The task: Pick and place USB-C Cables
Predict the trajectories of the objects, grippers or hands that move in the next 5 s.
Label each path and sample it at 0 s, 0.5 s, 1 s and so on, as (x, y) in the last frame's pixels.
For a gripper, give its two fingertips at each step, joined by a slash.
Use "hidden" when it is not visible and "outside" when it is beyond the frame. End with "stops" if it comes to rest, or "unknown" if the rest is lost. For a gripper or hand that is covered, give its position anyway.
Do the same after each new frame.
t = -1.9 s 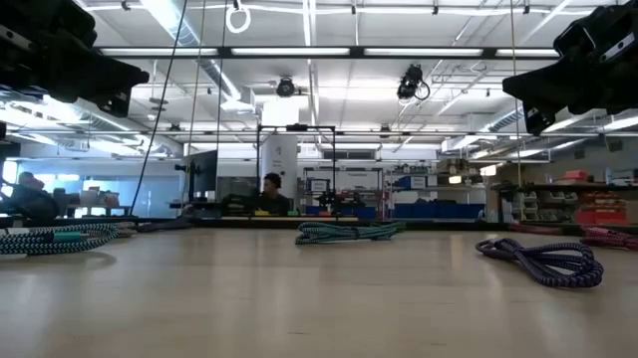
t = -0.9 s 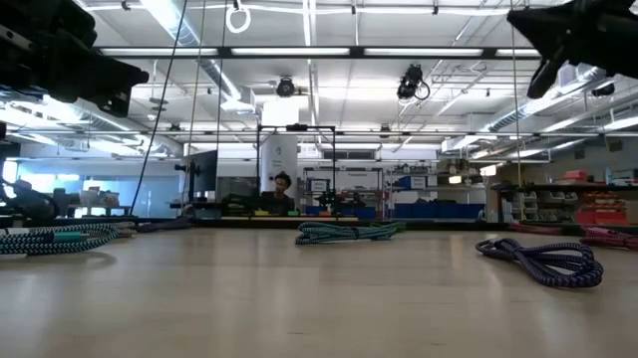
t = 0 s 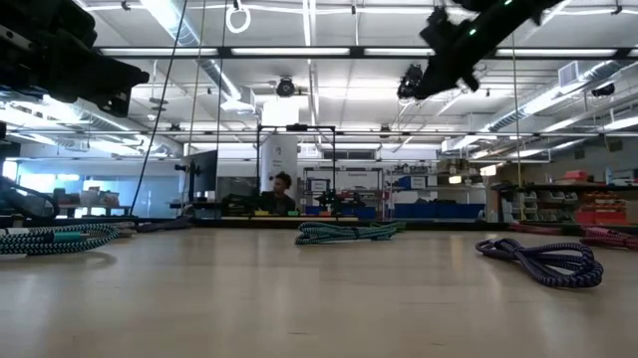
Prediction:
green braided cable: (382, 227) (382, 227) (383, 215) (386, 187) (389, 159) hidden hidden hidden hidden hidden hidden
robot's right gripper: (410, 99)/(411, 100) (384, 173)/(387, 173) (391, 223)/(384, 219) (397, 233)/(394, 232) (389, 188)/(389, 188) (436, 79)/(438, 81) outside outside outside outside outside

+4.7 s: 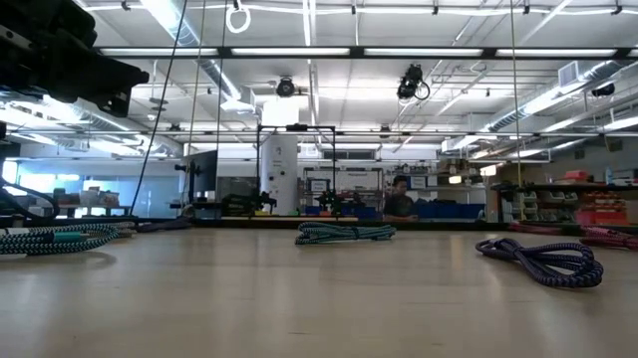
red braided cable: (613, 239) (613, 239) (613, 239) (613, 239) (609, 238) (584, 177) hidden hidden hidden hidden hidden
robot's right gripper: outside outside (566, 65)/(582, 83) outside outside (595, 212)/(597, 212) outside outside outside outside outside

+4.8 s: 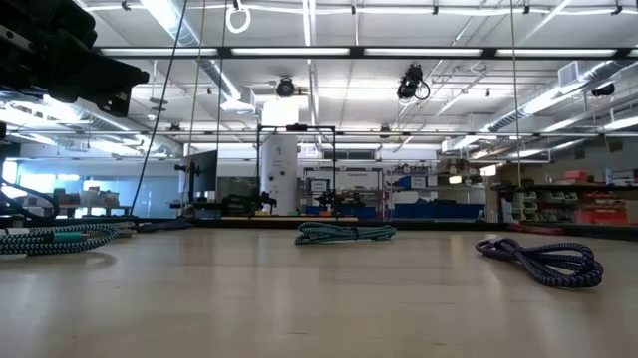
red braided cable: (535, 229) (535, 229) (535, 229) (535, 229) (535, 229) (535, 229) (535, 229) (535, 229) (535, 229) (528, 229) (507, 230)
robot's right gripper: outside outside (446, 37)/(450, 56) (443, 159)/(452, 161) (509, 205)/(518, 201) (548, 233)/(555, 224) (552, 227)/(553, 226) (526, 220)/(526, 220) (544, 211)/(544, 211) (559, 235)/(559, 235) (526, 224)/(526, 223)

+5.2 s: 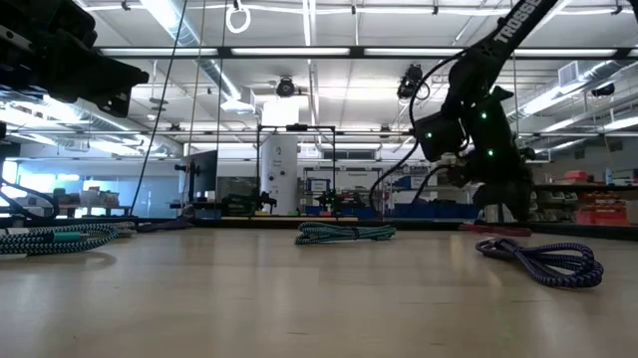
red braided cable: (495, 230) (495, 230) (489, 208) (482, 187) (509, 144) (570, 85) hidden hidden hidden hidden hidden
robot's right gripper: (523, 219)/(524, 218) (486, 208)/(497, 207) (496, 238)/(508, 236) (494, 216)/(495, 216) (507, 141)/(508, 142) outside outside outside outside outside outside

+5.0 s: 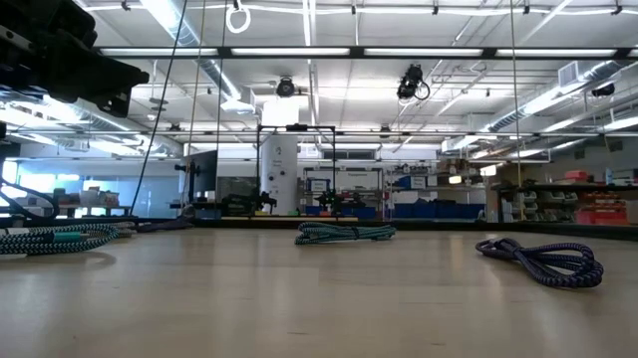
purple braided cable: (541, 263) (541, 263) (541, 263) (541, 263) (541, 263) (541, 263) (541, 263) (541, 263) (545, 257) (575, 114) hidden
robot's right gripper: outside outside (568, 14)/(547, 43) outside outside (393, 53)/(408, 97) (456, 211)/(492, 228) (489, 221)/(532, 233) (515, 276)/(539, 275) (563, 168)/(566, 170) outside

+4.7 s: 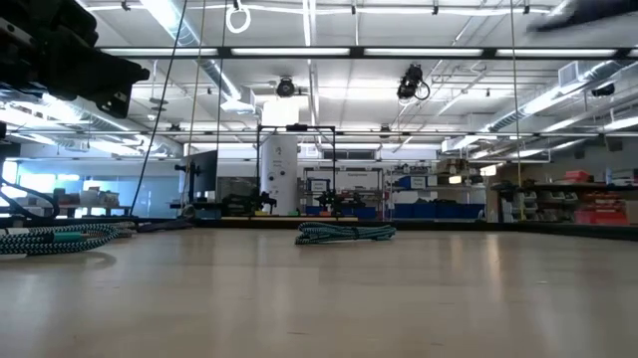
robot's left gripper: (145, 74)/(141, 71) (145, 74)/(142, 71) (145, 74)/(142, 72) (145, 74)/(141, 71) (145, 74)/(141, 71) (149, 6)/(147, 2) (190, 78)/(190, 78) (178, 133)/(185, 135) (142, 207)/(164, 214) (149, 230)/(160, 233) (167, 225)/(169, 225)
robot's right gripper: outside outside outside outside outside outside (536, 70)/(534, 91) (510, 41)/(504, 64) (515, 57)/(507, 78) (523, 44)/(513, 69) outside/(556, 24)

